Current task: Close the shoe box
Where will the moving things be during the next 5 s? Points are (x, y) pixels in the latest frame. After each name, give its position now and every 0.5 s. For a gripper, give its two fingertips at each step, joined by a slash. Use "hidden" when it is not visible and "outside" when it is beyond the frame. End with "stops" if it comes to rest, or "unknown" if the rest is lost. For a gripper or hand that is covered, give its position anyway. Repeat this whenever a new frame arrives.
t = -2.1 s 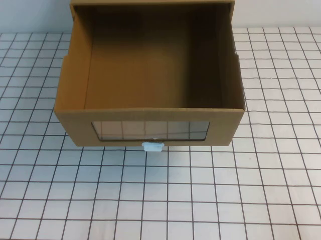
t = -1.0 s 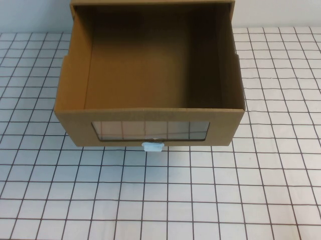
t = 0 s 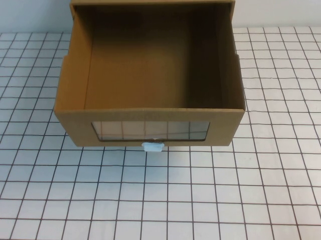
brown cardboard shoe box drawer: (150, 76) (150, 76) (150, 76) (150, 76) (150, 76) (150, 76) (151, 76) (154, 75) (156, 59) (156, 46) (156, 43)
left gripper: outside outside outside outside outside outside outside (128, 1)/(93, 3) (136, 1)/(98, 5) (142, 1)/(101, 5) outside
right gripper: outside outside outside outside outside outside (150, 153)/(192, 176) (130, 159)/(147, 184) (140, 102)/(145, 126) (133, 71)/(131, 94) (128, 69)/(131, 90)

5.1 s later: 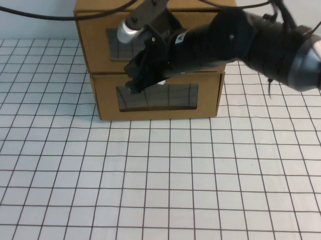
brown cardboard shoe box drawer: (156, 43) (155, 39) (154, 36) stops
left gripper: outside outside (28, 69)/(10, 91) (23, 157)/(11, 205) outside outside outside outside outside outside outside

